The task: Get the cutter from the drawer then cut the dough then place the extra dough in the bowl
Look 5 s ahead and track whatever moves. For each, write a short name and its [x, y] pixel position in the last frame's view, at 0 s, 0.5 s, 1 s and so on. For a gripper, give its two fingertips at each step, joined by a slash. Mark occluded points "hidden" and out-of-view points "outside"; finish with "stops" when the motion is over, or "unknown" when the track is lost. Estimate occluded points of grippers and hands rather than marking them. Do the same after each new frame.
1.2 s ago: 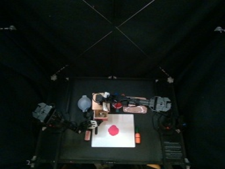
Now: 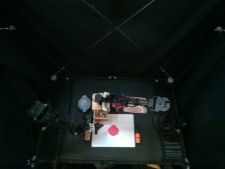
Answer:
left gripper: [103, 125]/[103, 126] [102, 123]/[103, 129] [94, 112]/[93, 119] [92, 109]/[92, 116] [89, 106]/[91, 112] [88, 106]/[89, 112] [86, 107]/[87, 112] [85, 107]/[86, 112] [85, 107]/[86, 111] [85, 107]/[86, 110] [85, 107]/[86, 108]
right gripper: [104, 110]/[106, 110] [103, 109]/[105, 109] [104, 111]/[106, 111] [102, 113]/[107, 113] [101, 115]/[107, 115] [101, 115]/[106, 115] [100, 116]/[105, 116] [100, 116]/[105, 116] stops

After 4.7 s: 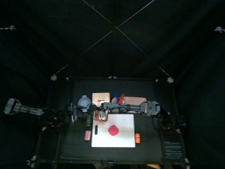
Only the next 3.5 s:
small metal dough cutter: [102, 115] [102, 115] [101, 115] [101, 115] hidden hidden [125, 128] [127, 132]
left gripper: [85, 107]/[86, 109] [85, 107]/[86, 108] [85, 107]/[86, 108] [85, 107]/[86, 108] [85, 107]/[86, 108] [86, 106]/[86, 107] [86, 102]/[87, 103] [86, 99]/[86, 101]
right gripper: [101, 116]/[104, 116] [101, 115]/[103, 115] [100, 116]/[103, 116] [103, 116]/[105, 116] [109, 116]/[111, 116] [116, 119]/[119, 119] [124, 129]/[126, 128] [127, 133]/[129, 132]

